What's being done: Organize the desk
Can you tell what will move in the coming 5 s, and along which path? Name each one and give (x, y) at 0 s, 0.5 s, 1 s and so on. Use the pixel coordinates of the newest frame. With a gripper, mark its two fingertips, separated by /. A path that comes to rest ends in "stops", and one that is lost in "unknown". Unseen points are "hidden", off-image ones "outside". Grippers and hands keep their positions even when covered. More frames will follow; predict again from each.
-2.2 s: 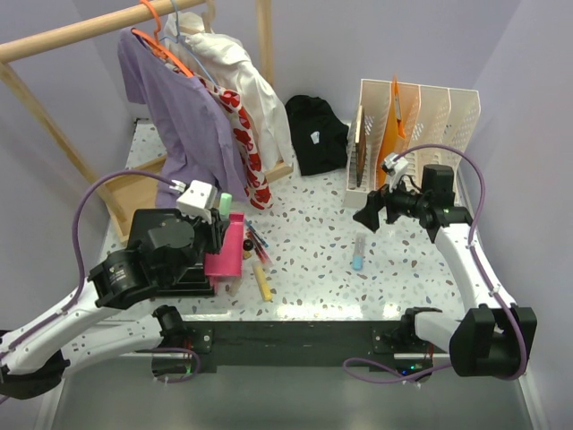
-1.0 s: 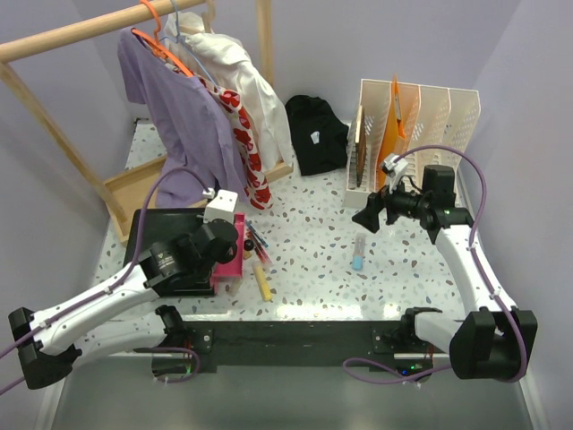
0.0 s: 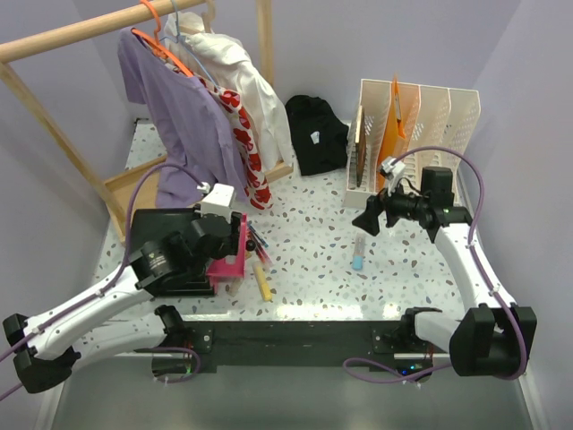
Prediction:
green highlighter: hidden (233, 243) (233, 243) (233, 243) (233, 243) (233, 243) (233, 243) (233, 243) (236, 243) (242, 243) (246, 243)
blue highlighter: (358, 252) (358, 252) (358, 252) (358, 252) (359, 248) (311, 230) (256, 231) (229, 242) (229, 243) (232, 247) (235, 251)
robot's left gripper: (217, 225)/(238, 230) (225, 216)/(253, 228) (223, 214)/(251, 230) (213, 213)/(243, 228) (211, 213)/(242, 227) (190, 209)/(224, 220) (182, 208)/(216, 217) (180, 207)/(215, 215) (179, 207)/(214, 214) (188, 206)/(224, 217) (214, 211)/(246, 227)
robot's right gripper: (353, 221)/(370, 203) (353, 245)/(371, 226) (347, 260)/(364, 240) (350, 262)/(365, 246) (354, 252)/(357, 248) (302, 214)/(303, 206) (245, 232)/(248, 227) (224, 240)/(228, 238) (212, 244)/(224, 240) (225, 246)/(229, 229) (292, 231)/(295, 209)

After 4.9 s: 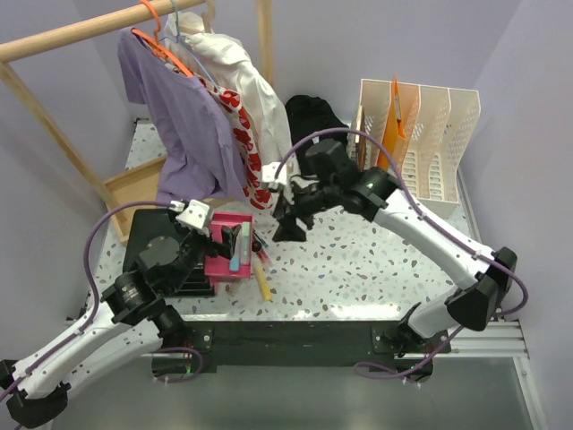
robot's left gripper: (206, 210)/(239, 224) (262, 226)/(287, 242) (293, 272)/(320, 280) (276, 281)/(300, 281) (260, 283)/(281, 280) (253, 285)/(271, 282) (263, 284)/(271, 283) (279, 284)/(287, 286) (286, 257)/(294, 259) (236, 229)/(246, 229) (212, 239)/(221, 239)
robot's right gripper: (274, 238)/(274, 215) (325, 241)/(334, 218) (339, 227)/(353, 207) (342, 224)/(357, 205) (342, 223)/(358, 205) stops

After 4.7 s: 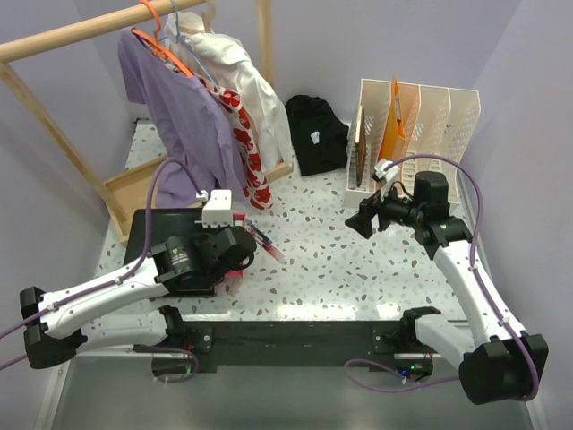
pink drawer: (224, 245) (224, 245) (225, 245) (226, 245) (226, 245) (221, 244) (205, 241) (194, 240) stops
robot's left gripper: (220, 234)/(229, 234) (212, 239)/(221, 239) (210, 238)/(224, 238) (218, 231)/(233, 232) (264, 230)/(277, 233) (269, 240)/(282, 244) (234, 235)/(266, 239) (220, 228)/(253, 229) (233, 229)/(263, 237) (238, 216)/(269, 226) (215, 198)/(249, 210)
robot's right gripper: (346, 221)/(362, 203) (346, 221)/(363, 203) (346, 221)/(363, 203) (346, 221)/(363, 203) (346, 221)/(363, 203) (346, 221)/(363, 204) (347, 221)/(363, 203) (347, 221)/(364, 203) (347, 221)/(364, 203) (342, 237)/(353, 211) (300, 267)/(298, 241)

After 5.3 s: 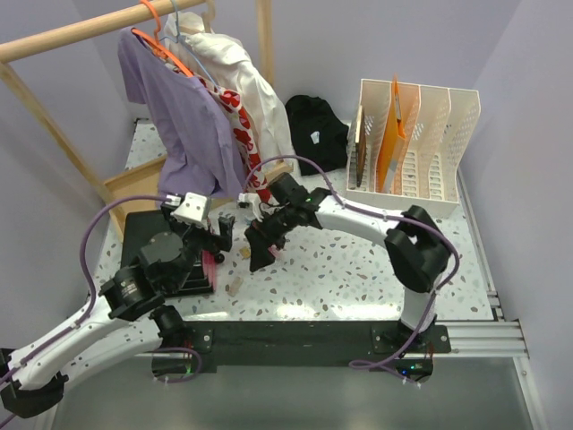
pink drawer: (199, 253) (199, 253) (198, 253) (198, 253) (213, 253) stops
dark pink pen: (265, 245) (265, 245) (265, 245) (265, 245) (265, 245) (265, 245) (265, 245) (266, 243) (272, 233) (274, 235) (282, 240)
robot's left gripper: (198, 205)/(233, 216) (186, 207)/(222, 215) stops
robot's right gripper: (251, 269)/(258, 251) (217, 255)/(230, 250) (209, 254)/(217, 253) (215, 254)/(219, 253) (234, 254)/(238, 252) (242, 253)/(253, 239) (257, 238)/(265, 226) (265, 239)/(272, 230) (272, 234)/(278, 226) (283, 237)/(287, 231) (297, 244)/(298, 243)

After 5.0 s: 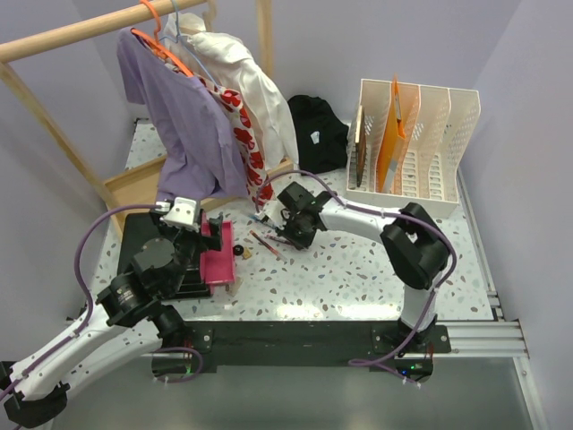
dark pink pen: (283, 241) (302, 234) (319, 217) (325, 213) (318, 217) (270, 225) hidden hidden (220, 258) stops
robot's left gripper: (185, 207)/(221, 215) (230, 212)/(258, 223) (294, 224)/(309, 226) (324, 214)/(334, 216) (325, 213)/(325, 213) (271, 213)/(272, 213) (225, 228)/(225, 228) (216, 234)/(225, 235) (212, 221)/(237, 226) (228, 207)/(232, 208) (220, 208)/(221, 208)
robot's right gripper: (299, 246)/(299, 244) (318, 240)/(319, 239) (331, 227)/(331, 226) (332, 227)/(332, 226) (331, 233)/(332, 224) (334, 235)/(344, 211) (335, 231)/(347, 209) (335, 231)/(347, 209) (334, 235)/(344, 214) (333, 239)/(342, 218) (293, 252)/(302, 227)

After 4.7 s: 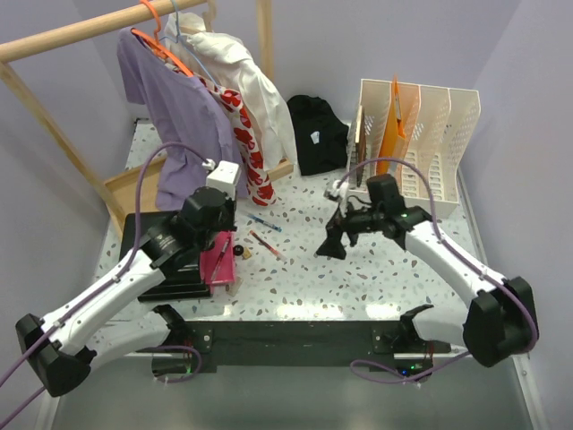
blue pen: (263, 222) (263, 222) (263, 222) (273, 224) (291, 235) (300, 229) (299, 233) (285, 236) (238, 242) hidden hidden
robot's left gripper: (233, 205)/(233, 205) (203, 208)/(222, 213) (198, 206)/(221, 212) (193, 205)/(223, 213) (210, 207)/(238, 218) (265, 220)/(279, 223) (296, 225)/(303, 225) (284, 218)/(286, 218) (237, 224)/(240, 225) (219, 235)/(222, 236) (210, 222)/(230, 228)
robot's right gripper: (318, 250)/(327, 226) (279, 242)/(288, 221) (273, 233)/(280, 219) (279, 227)/(280, 227) (305, 242)/(305, 241) (315, 238)/(315, 237) (310, 247)/(310, 246) (309, 253)/(317, 227) (327, 237)/(342, 215) stops

